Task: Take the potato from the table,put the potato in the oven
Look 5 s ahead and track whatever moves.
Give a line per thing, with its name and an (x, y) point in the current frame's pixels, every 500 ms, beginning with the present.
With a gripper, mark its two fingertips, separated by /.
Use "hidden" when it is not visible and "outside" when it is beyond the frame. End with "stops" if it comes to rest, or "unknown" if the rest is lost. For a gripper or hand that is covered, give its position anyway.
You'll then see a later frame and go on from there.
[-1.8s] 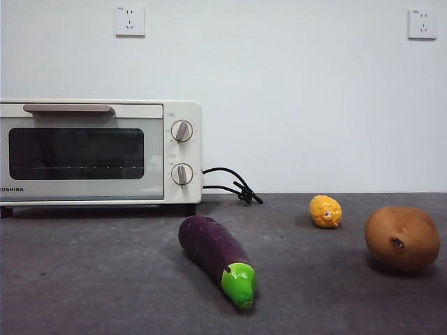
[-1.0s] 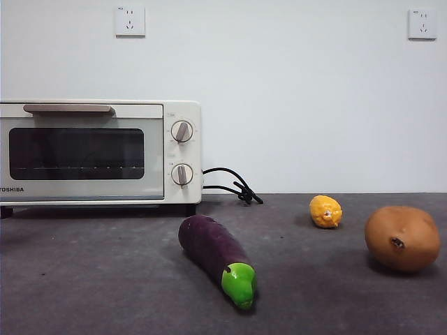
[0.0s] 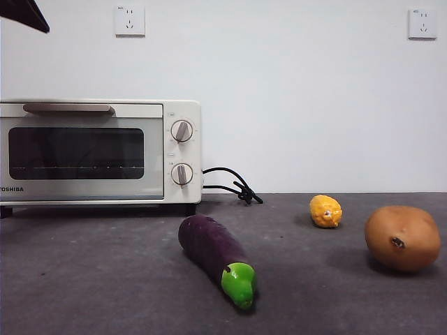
oven door with glass window: (80, 151) (80, 151) (80, 151) (80, 151) (79, 152) (77, 154) (75, 165) (73, 178) (73, 205) stops
left gripper: (46, 32)/(49, 29) (43, 78)/(45, 75) (48, 101)/(51, 99) (50, 105)/(54, 102) (46, 106)/(50, 104) (35, 114)/(39, 112) (10, 142)/(16, 141) (8, 173)/(13, 173) (21, 207)/(27, 206) outside outside

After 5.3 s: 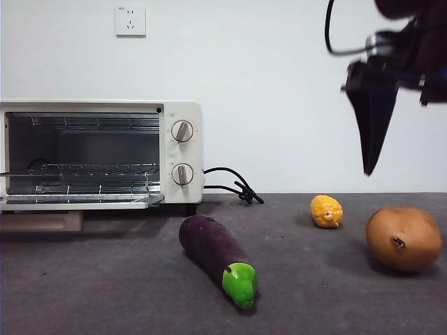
brown potato: (402, 239) (406, 239) (371, 200) (231, 97) (131, 76) (101, 108) (103, 131) (112, 140) (118, 143) (120, 149) (112, 153)
right gripper: (368, 175)/(446, 188) (359, 228)/(444, 237) (337, 199)/(402, 204) (204, 86)/(253, 113) (107, 63)/(148, 95) (79, 99)/(120, 122) (83, 124)/(120, 143) (94, 135)/(129, 151) (100, 137)/(136, 153) (96, 135)/(144, 155) (76, 120)/(139, 138)

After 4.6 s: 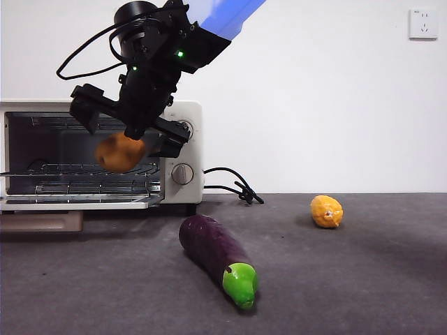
brown potato: (120, 152) (111, 154) (108, 154) (108, 154) (108, 154) (108, 154) (108, 154) (108, 154) (108, 154) (108, 152) (111, 147)
oven door with glass window: (73, 205) (73, 205) (73, 205) (73, 205) (73, 205) (73, 205) (73, 205) (73, 205) (73, 205) (73, 198) (73, 181)
right gripper: (93, 134)/(147, 156) (73, 117)/(138, 135) (74, 78)/(112, 86) outside outside (308, 64)/(318, 67) (390, 49)/(399, 54) outside outside outside outside

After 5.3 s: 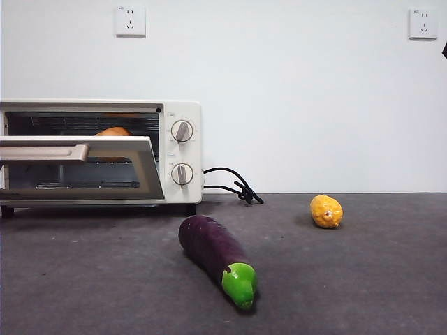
brown potato: (113, 144) (118, 145) (120, 151) stops
oven door with glass window: (74, 168) (78, 153) stops
left gripper: outside outside outside (7, 69)/(10, 67) (7, 1)/(10, 0) outside outside outside outside outside outside
right gripper: (442, 53)/(446, 58) (440, 51)/(446, 57) (435, 62)/(443, 68) (432, 73)/(442, 80) stops

